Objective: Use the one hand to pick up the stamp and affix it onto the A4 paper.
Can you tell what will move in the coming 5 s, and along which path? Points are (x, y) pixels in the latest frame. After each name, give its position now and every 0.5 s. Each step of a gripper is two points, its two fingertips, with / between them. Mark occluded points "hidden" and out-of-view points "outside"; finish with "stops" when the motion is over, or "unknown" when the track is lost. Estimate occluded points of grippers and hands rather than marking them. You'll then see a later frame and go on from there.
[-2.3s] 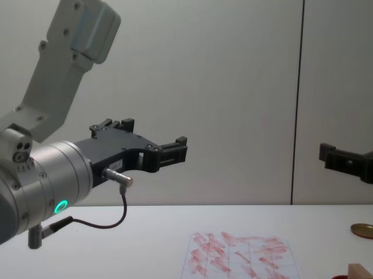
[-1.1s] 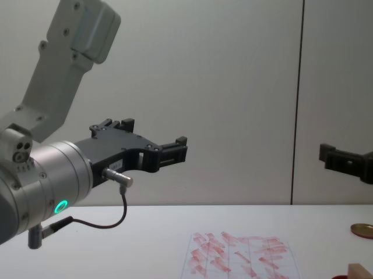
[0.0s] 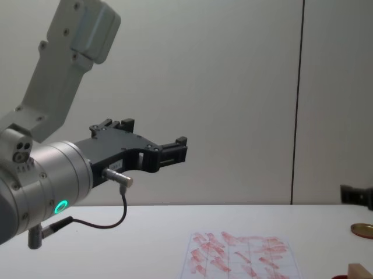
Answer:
tan stone stamp: (360, 277) (360, 277) (360, 277) (360, 277) (360, 277) (360, 277) (357, 269) (355, 268) (353, 274) (351, 277) (351, 278)
robot's right gripper: (341, 192)/outside (344, 219)/outside (338, 249)/outside (333, 268)/outside (340, 271)/(366, 270) (347, 273)/(358, 272) (343, 260)/(354, 259) (343, 260)/(353, 259) (341, 269)/(352, 268) (338, 276)/(349, 275) outside

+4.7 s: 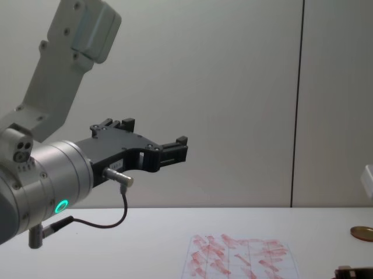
tan stone stamp: (350, 278) (351, 278) (351, 270) (341, 231) (311, 213) (280, 237) (261, 257) (249, 268) (245, 272) (245, 274) (245, 276)
robot's right gripper: outside/(349, 278) outside (341, 278)/(352, 278) (330, 218)/(341, 217) (300, 203)/(310, 202) (269, 233)/(279, 231) (249, 255)/(259, 253) (237, 262)/(246, 259) (235, 270)/(244, 267) (234, 276)/(244, 274) outside

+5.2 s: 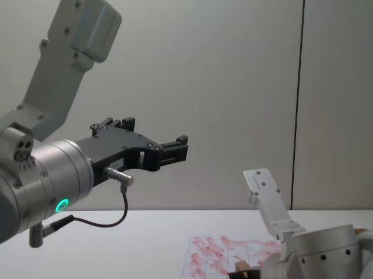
tan stone stamp: (245, 277) (246, 272) (250, 247) (272, 199) (314, 203) (342, 231) (349, 253) (351, 274) stops
robot's right gripper: outside outside (238, 243)/(247, 241) (259, 198)/(269, 196) (302, 199)/(313, 197) (331, 229)/(342, 227) (339, 261)/(350, 259) (335, 271)/(352, 268) (320, 252)/(357, 247) (321, 209)/(369, 204) (337, 182)/outside

